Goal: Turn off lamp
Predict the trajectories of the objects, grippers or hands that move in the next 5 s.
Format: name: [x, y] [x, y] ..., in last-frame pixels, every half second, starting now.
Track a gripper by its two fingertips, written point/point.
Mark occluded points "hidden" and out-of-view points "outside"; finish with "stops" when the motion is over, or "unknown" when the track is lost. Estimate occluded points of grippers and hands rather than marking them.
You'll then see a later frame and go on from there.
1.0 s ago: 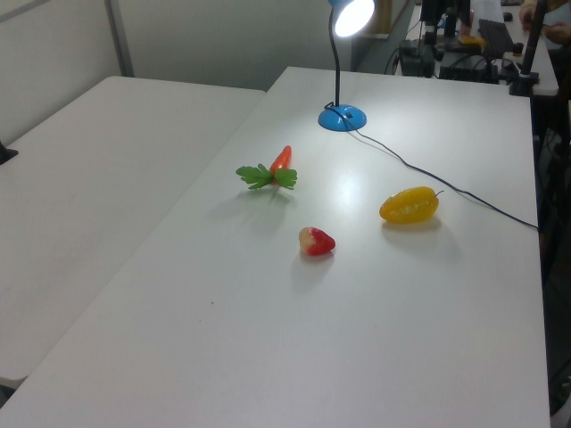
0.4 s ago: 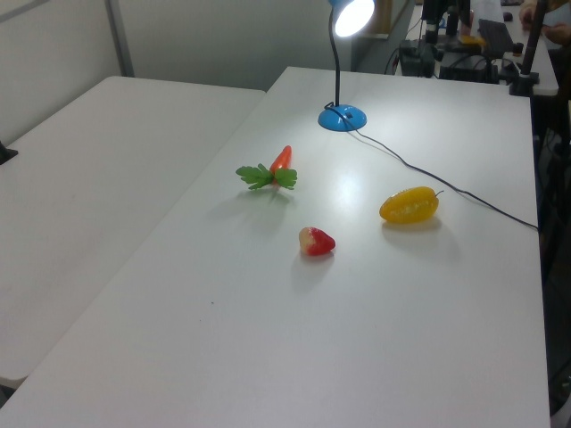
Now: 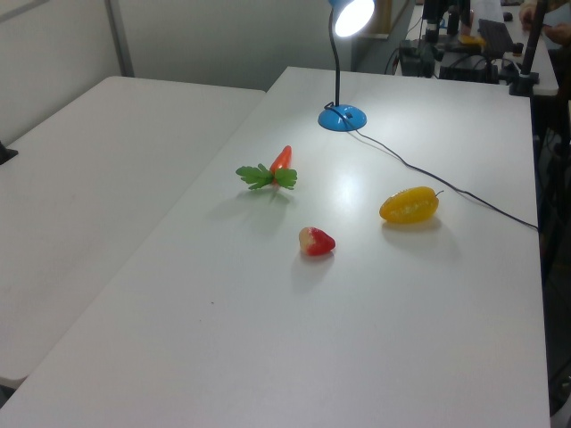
gripper: [452, 33]/[433, 42] [450, 35]/[432, 42] [440, 38]/[420, 46] [437, 37]/[421, 46] [424, 44]/[424, 44] [404, 60]/[404, 60] [403, 62]/[403, 62] [401, 68]/[401, 68] [382, 80]/[382, 80] [371, 98]/[371, 98] [359, 111]/[359, 111]

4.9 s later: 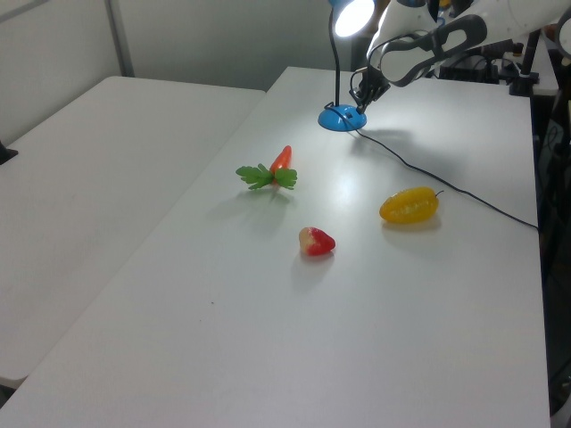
gripper: [360, 112]/[360, 112] [357, 107]/[357, 107] [349, 110]/[349, 110] [345, 112]/[345, 112] [345, 112]/[345, 112] [347, 113]/[347, 113] [350, 117]/[350, 117] [354, 121]/[353, 121] [358, 116]/[358, 116] [389, 92]/[386, 94] [447, 54]/[431, 69]

